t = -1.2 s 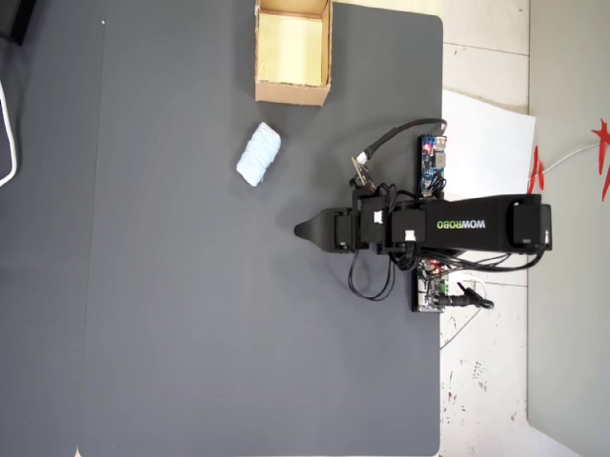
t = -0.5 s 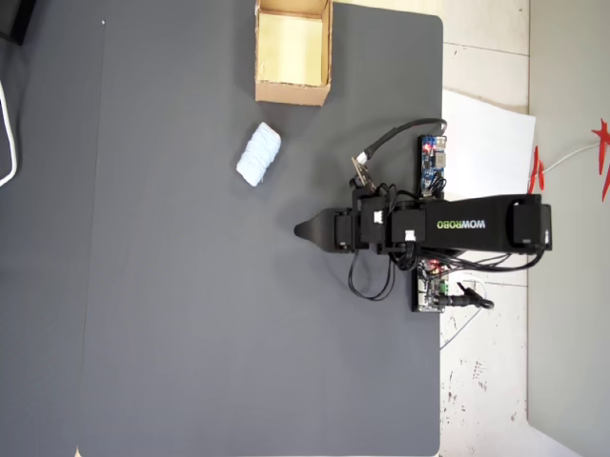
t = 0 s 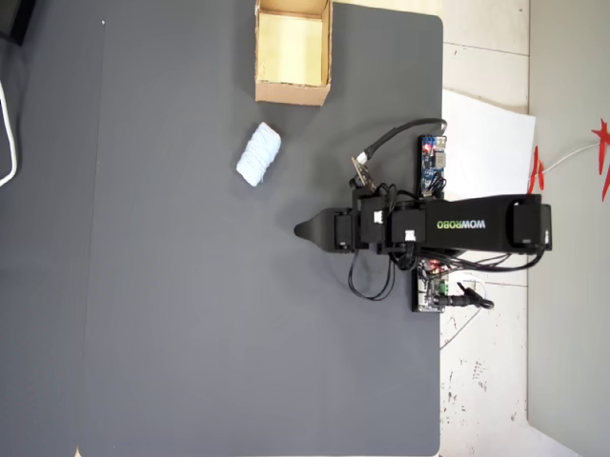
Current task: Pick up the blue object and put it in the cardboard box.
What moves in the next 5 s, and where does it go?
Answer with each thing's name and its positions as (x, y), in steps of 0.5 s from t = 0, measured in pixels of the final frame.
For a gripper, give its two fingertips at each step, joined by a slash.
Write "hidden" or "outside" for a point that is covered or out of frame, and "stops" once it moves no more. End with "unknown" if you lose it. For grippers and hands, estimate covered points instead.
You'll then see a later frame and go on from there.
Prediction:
light blue spool of twine: (258, 154) (258, 154) (258, 154) (258, 154) (258, 154) (259, 151) (252, 124) (278, 45) (287, 32) (289, 37) (289, 37)
gripper: (305, 231)/(295, 225) (304, 232)/(294, 226) (294, 233)/(286, 228) (251, 196)/(235, 190) (254, 164)/(233, 155) (245, 147)/(232, 140) (227, 121)/(219, 111) (261, 17)/(258, 1) (284, 47)/(278, 16) (265, 91)/(258, 67) (275, 182)/(268, 170)

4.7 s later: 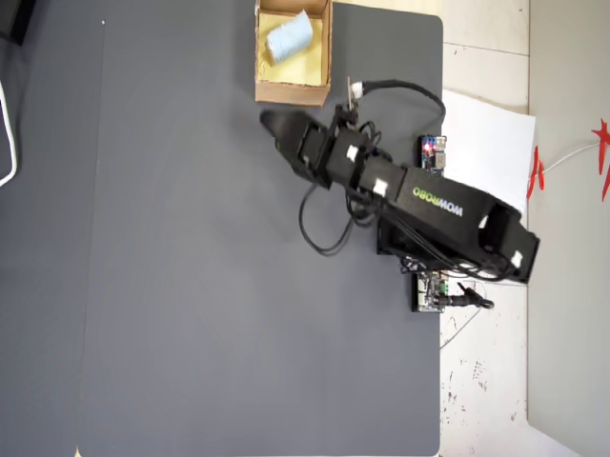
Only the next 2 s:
gripper: (261, 134)/(254, 115) (286, 202)/(281, 191) (303, 227)/(293, 219) stops

